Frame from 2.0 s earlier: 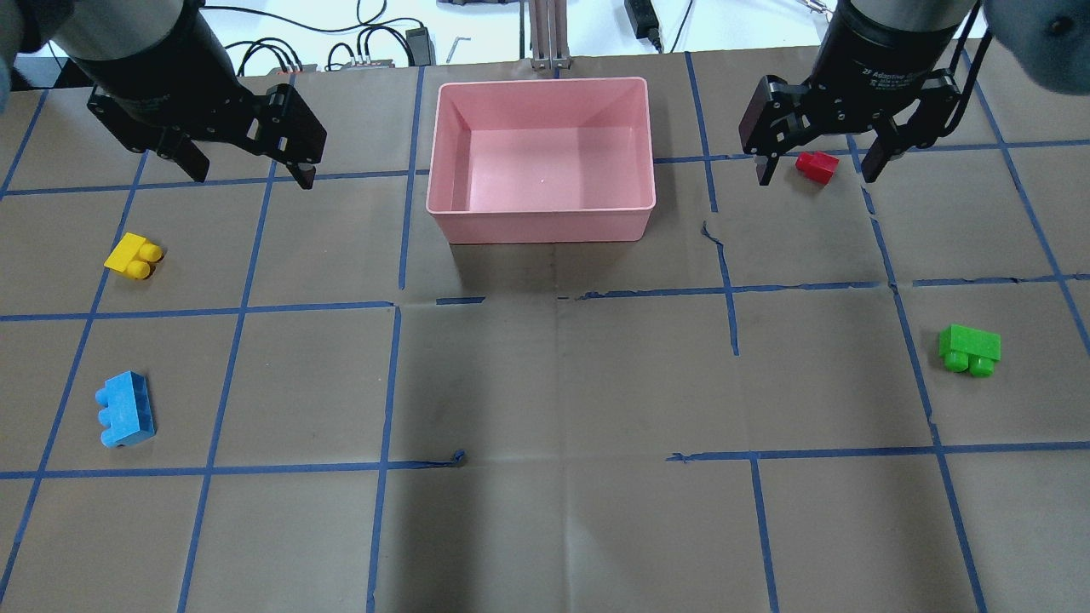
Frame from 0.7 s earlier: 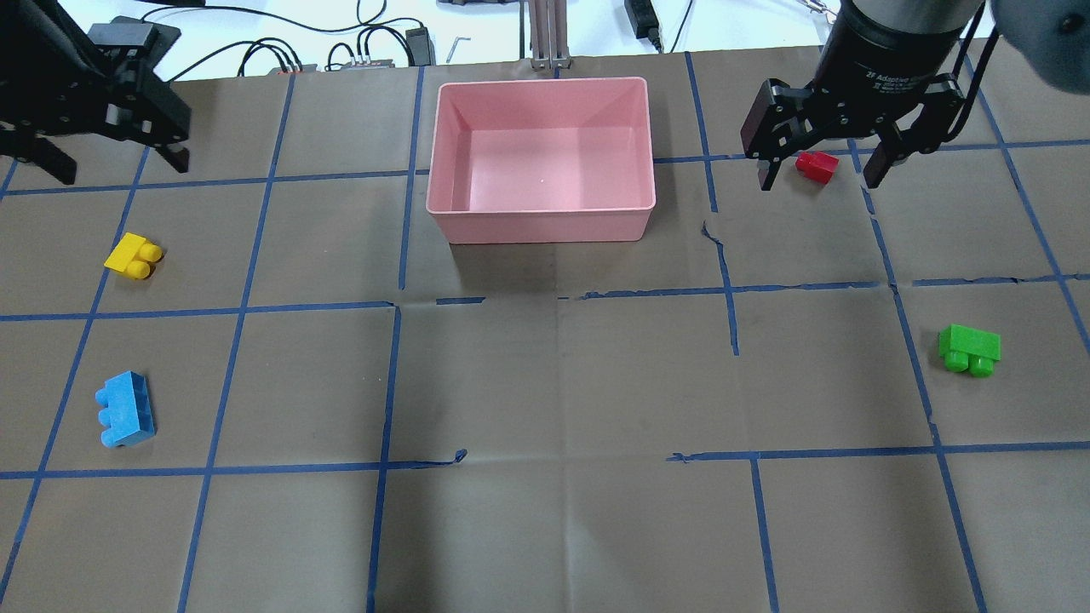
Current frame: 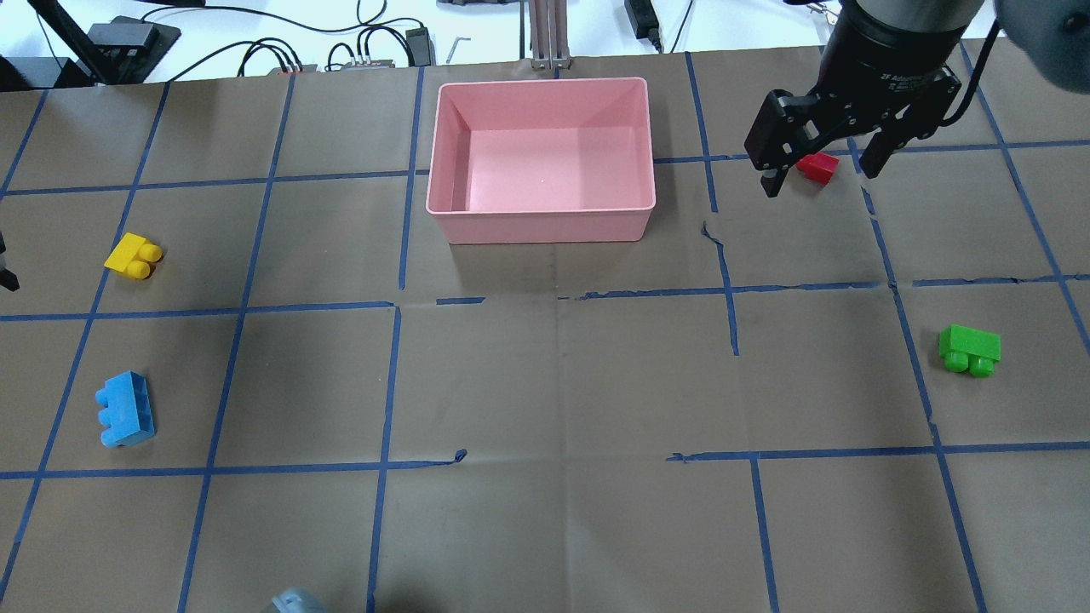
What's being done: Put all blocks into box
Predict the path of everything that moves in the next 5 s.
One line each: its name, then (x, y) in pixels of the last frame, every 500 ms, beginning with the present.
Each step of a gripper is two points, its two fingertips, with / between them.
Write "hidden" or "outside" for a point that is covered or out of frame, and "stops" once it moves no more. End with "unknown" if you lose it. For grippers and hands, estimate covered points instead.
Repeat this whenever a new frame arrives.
blue block: (126, 409) (126, 409) (126, 408) (124, 408) (123, 407) (132, 386) (160, 328) (252, 220) (363, 147) (408, 157) (452, 168)
robot's left gripper: outside/(9, 279) outside/(63, 353) (67, 411)/(127, 375) (94, 410)/(149, 376) (112, 411)/(148, 389) (115, 370)/(123, 366) (161, 291)/(165, 290) (237, 196)/(240, 195) (362, 119)/(366, 118) (457, 128)/(460, 128) (461, 131)/(489, 132)
robot's right gripper: (770, 190)/(861, 174) (830, 191)/(897, 151) (987, 200)/(1008, 142) outside outside (1020, 375)/(1025, 314) (993, 370)/(998, 311) (977, 371)/(982, 313) (971, 377)/(974, 320) (969, 376)/(972, 321) (967, 366)/(969, 329)

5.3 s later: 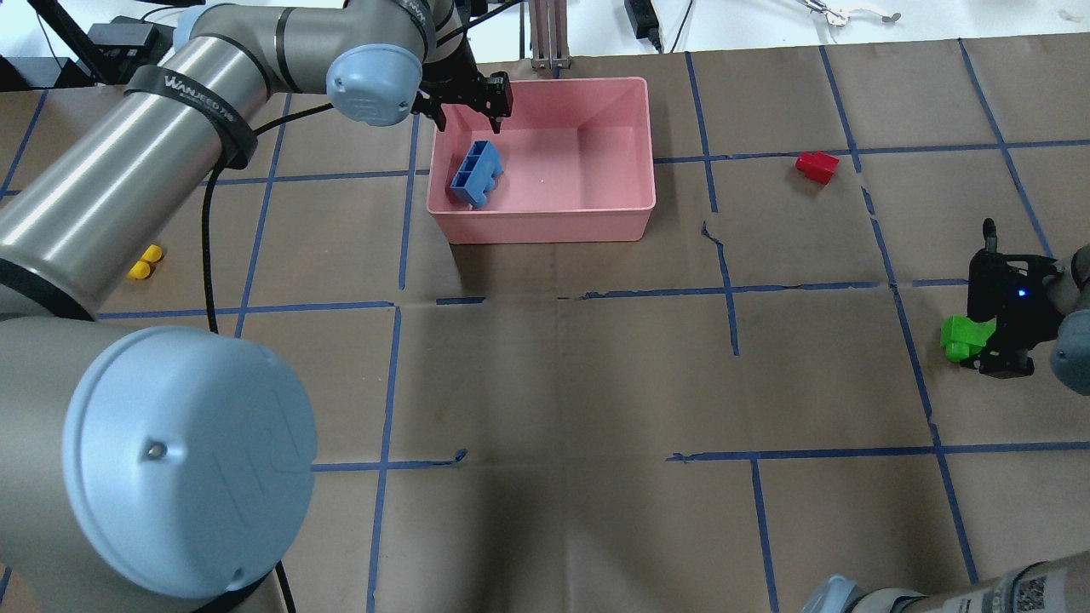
green block: (969, 341) (950, 278) (930, 216) (911, 153) (794, 167) (671, 185) (588, 196) stops
yellow block: (133, 257) (133, 257) (133, 257) (133, 257) (133, 256) (134, 255) (132, 251) (168, 196) (232, 140) (380, 110) (490, 134)
robot's left gripper: (436, 122)/(487, 124) (275, 137)/(340, 133) (129, 196)/(191, 199) (80, 218)/(129, 235) (95, 241)/(136, 260) (111, 253)/(150, 272) (118, 253)/(144, 266) (126, 223)/(154, 236) (207, 142)/(241, 154) (369, 113)/(409, 116) (498, 141)/(535, 145)
robot's right gripper: (969, 361)/(971, 324) (1001, 306)/(1006, 268) (993, 222)/(1007, 186) (862, 164)/(887, 131) (688, 132)/(720, 105) (571, 160)/(604, 139) (558, 184)/(596, 158) (601, 138)/(648, 106) (730, 116)/(772, 83) (815, 144)/(844, 108) (821, 174)/(839, 137)

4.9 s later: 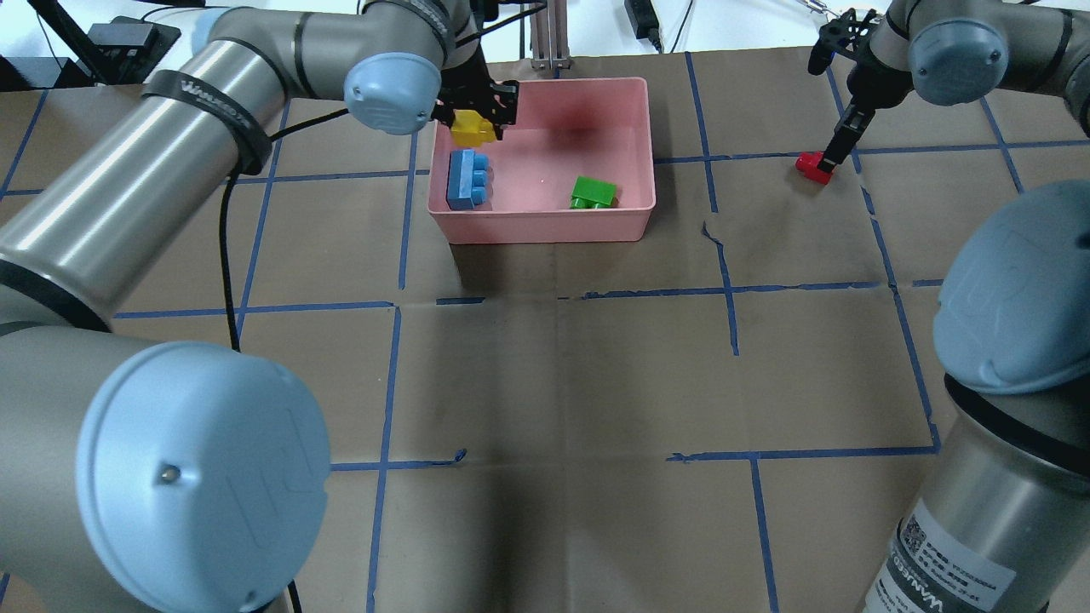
yellow block: (473, 124) (545, 177) (548, 203) stops
red block: (817, 167) (817, 167) (816, 167) (811, 153) (801, 106) (727, 108) (607, 144) (566, 175) (556, 195) (547, 211) (547, 211)
robot's left gripper: (485, 137)/(523, 140) (518, 147)/(563, 154) (459, 125)/(522, 132) (351, 156)/(426, 158) (297, 202)/(376, 201) (288, 199)/(368, 196) (284, 196)/(365, 193) (273, 206)/(357, 204) (258, 203)/(342, 197) stops
robot's right gripper: (822, 173)/(841, 136) (815, 180)/(832, 143) (812, 185)/(825, 155) (811, 171)/(817, 156) (810, 117)/(817, 100) (723, 99)/(736, 83) (594, 152)/(609, 137) (550, 180)/(569, 161) (575, 161)/(619, 125) (685, 130)/(749, 110) (757, 131)/(843, 130)

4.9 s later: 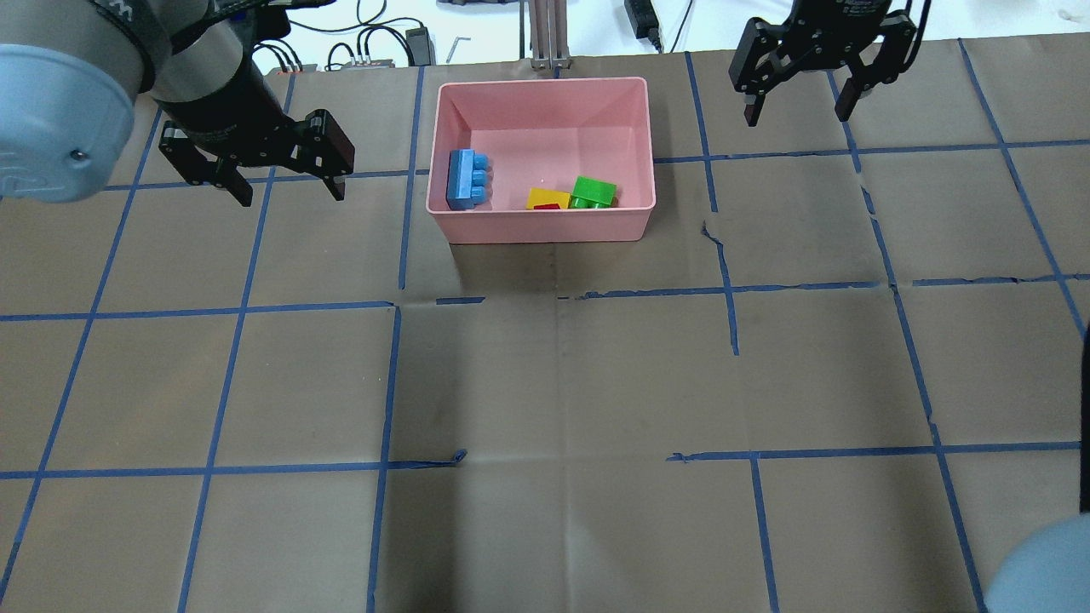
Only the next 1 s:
robot's right gripper: (751, 126)/(834, 122) (774, 192)/(871, 200) (774, 207)/(873, 213)

